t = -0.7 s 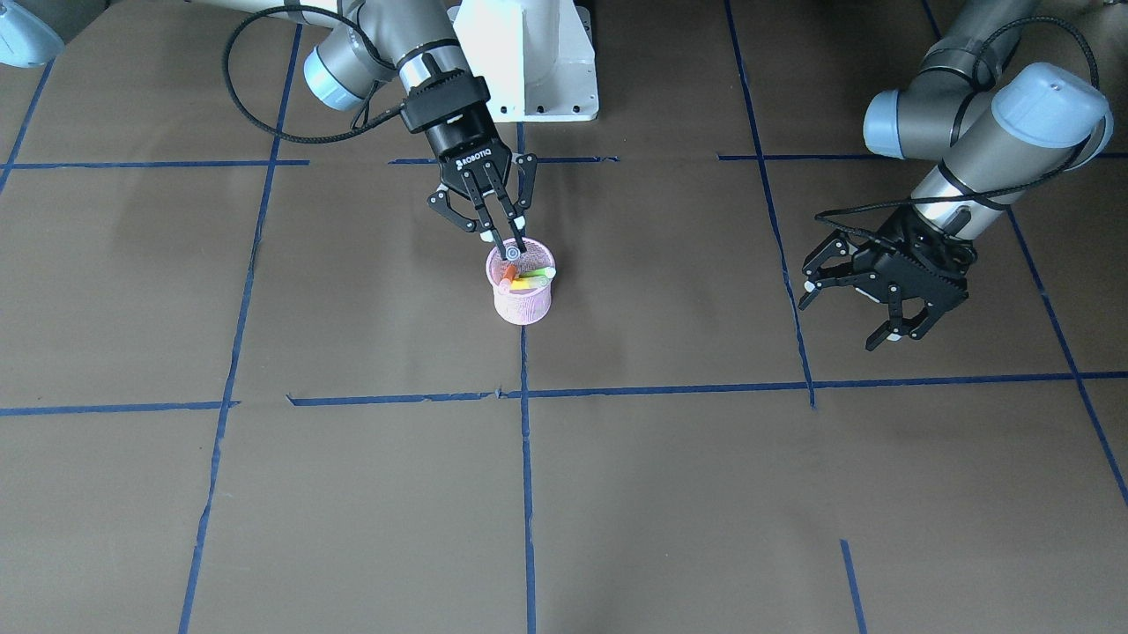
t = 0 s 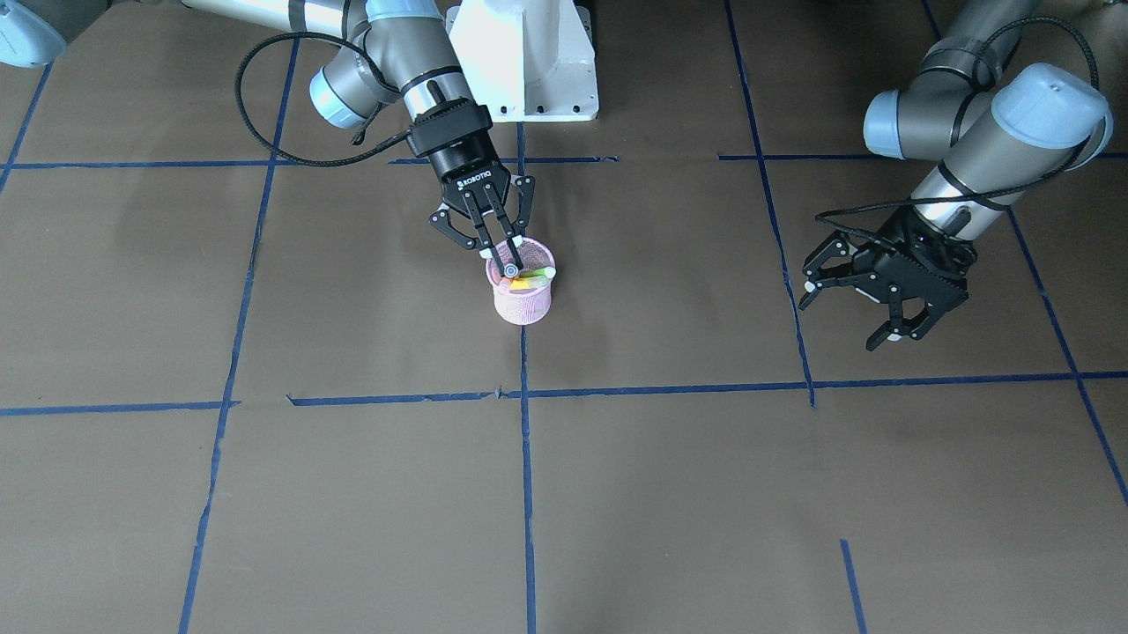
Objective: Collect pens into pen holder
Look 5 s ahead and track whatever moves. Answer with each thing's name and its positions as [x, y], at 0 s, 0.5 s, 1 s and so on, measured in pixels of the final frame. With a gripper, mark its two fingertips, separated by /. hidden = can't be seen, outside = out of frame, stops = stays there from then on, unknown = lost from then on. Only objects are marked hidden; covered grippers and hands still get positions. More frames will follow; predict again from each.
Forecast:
robot's left gripper: [865, 345]/[803, 308] [865, 345]/[804, 308] [866, 346]/[805, 308] [916, 353]/[851, 316] [1037, 349]/[962, 321] outside/[1111, 300] outside outside outside outside outside
robot's right gripper: [523, 275]/[511, 280] [535, 271]/[508, 282] [575, 215]/[509, 250] [543, 209]/[470, 243] [340, 282]/[252, 295] [65, 341]/outside outside outside outside outside outside

